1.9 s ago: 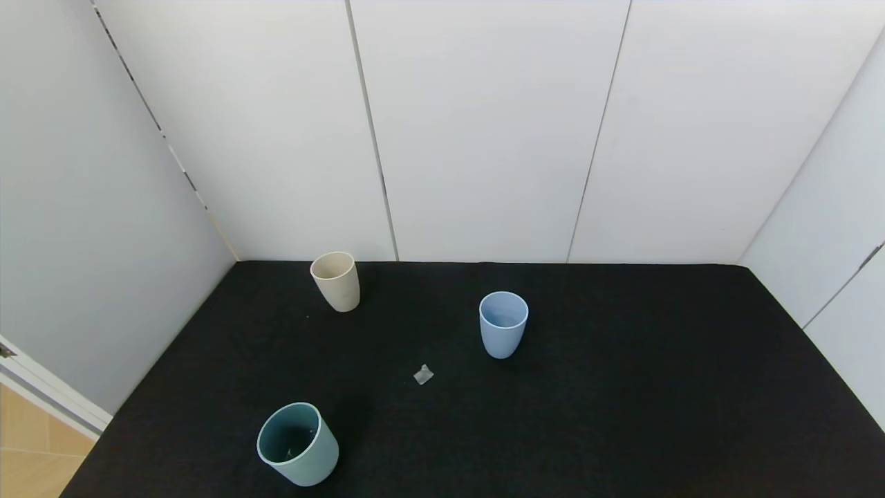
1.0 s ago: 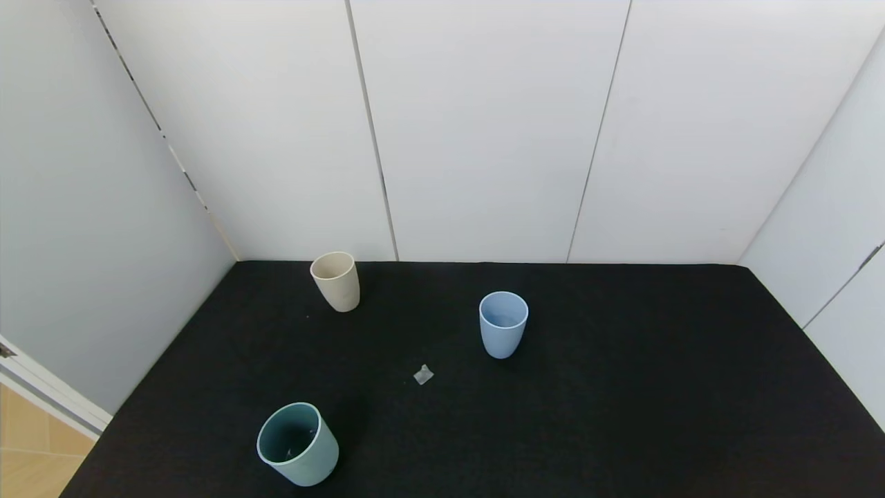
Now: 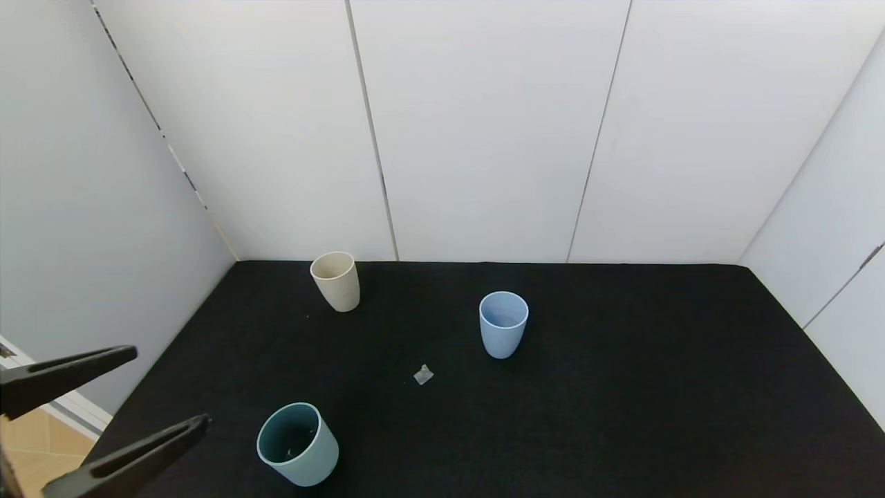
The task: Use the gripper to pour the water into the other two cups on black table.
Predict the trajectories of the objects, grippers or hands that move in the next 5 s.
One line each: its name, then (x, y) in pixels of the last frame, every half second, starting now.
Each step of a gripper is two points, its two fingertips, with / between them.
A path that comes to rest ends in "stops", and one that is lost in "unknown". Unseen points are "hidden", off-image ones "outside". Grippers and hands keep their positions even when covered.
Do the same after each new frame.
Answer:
light blue cup: (503, 324) (503, 324) (503, 324) (503, 324) (503, 324) (503, 324) (504, 323) (505, 322) (504, 321) (499, 315) (471, 289)
robot's left gripper: (137, 351)/(207, 410) (292, 310)/(358, 358) (384, 324)/(441, 367) (421, 332)/(474, 368) (455, 337)/(503, 371) (461, 326)/(509, 353) (468, 315)/(514, 340) (474, 305)/(520, 329) (483, 308)/(519, 327) (485, 307)/(519, 324) (455, 278)/(490, 294)

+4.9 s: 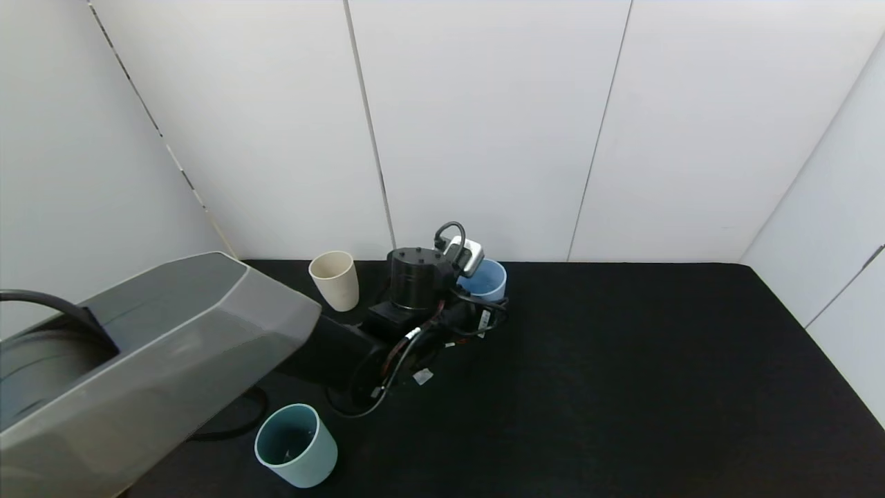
light blue cup: (481, 293) (404, 263) (319, 246) (259, 247) (264, 256) (271, 259) (275, 257) (279, 255) (282, 253) stops
robot's left gripper: (463, 283)/(498, 299) (387, 253)/(424, 265) (301, 238)/(341, 246) (242, 237)/(284, 249) (247, 245)/(285, 262) (253, 244)/(286, 267) (251, 234)/(280, 262) (257, 233)/(281, 264) (266, 234)/(285, 268) (272, 234)/(287, 269) (273, 231)/(288, 265)

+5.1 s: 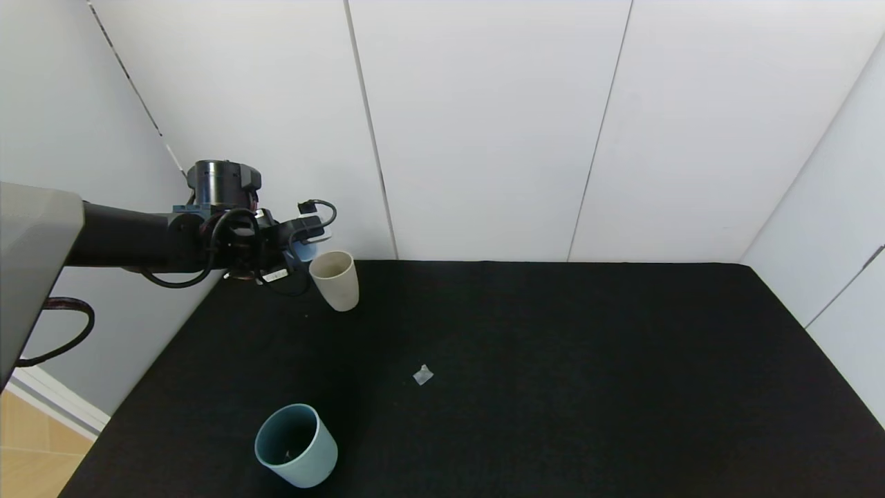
light blue cup: (286, 250) (283, 248) (277, 252) (236, 288) (195, 324) (178, 361) (177, 398) (185, 425) (216, 410) (230, 397) (236, 393)
robot's left gripper: (273, 230)/(288, 265) (271, 228)/(289, 262) (258, 236)/(288, 262) (212, 262)/(248, 289) (168, 302)/(211, 335) (137, 363)/(182, 407) (127, 415)/(160, 475) (158, 395)/(181, 457) (202, 379)/(210, 440) (215, 364)/(215, 423) (221, 357)/(218, 415)

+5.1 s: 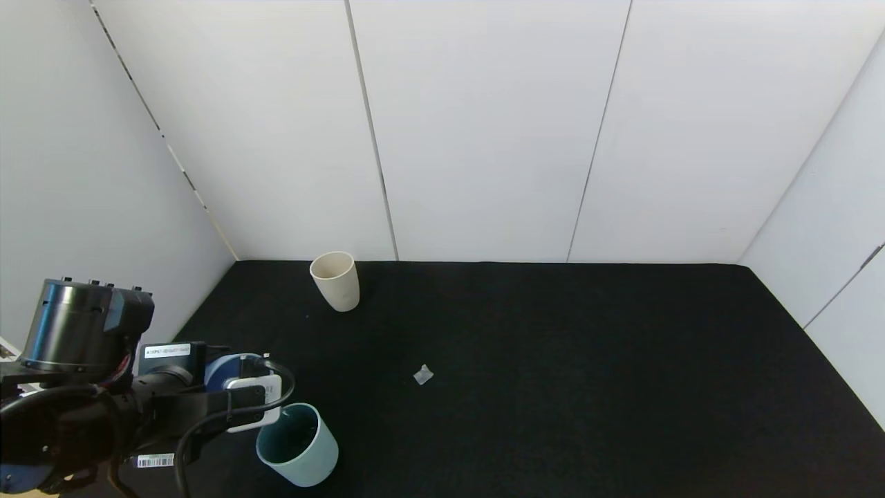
light blue cup: (238, 391) (242, 392) (286, 321) (377, 293) (469, 264) (472, 283) (472, 295) (473, 302) stops
robot's left gripper: (221, 357)/(218, 415) (229, 365)/(235, 423) (269, 299)/(295, 348) (376, 253)/(412, 285) (447, 251)/(485, 267) (458, 273)/(492, 284) (453, 284)/(487, 294) (456, 292)/(488, 302) (453, 294)/(491, 305) (452, 290)/(496, 303) (439, 268)/(492, 282)

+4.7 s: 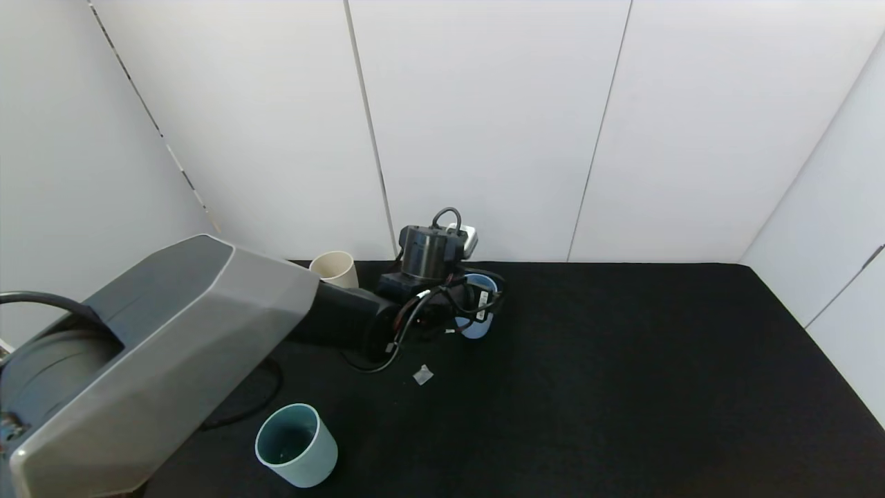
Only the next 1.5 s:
robot's left gripper: (450, 281)/(498, 295) (418, 253)/(478, 268) (321, 236)/(401, 252) (93, 276)/(200, 284)

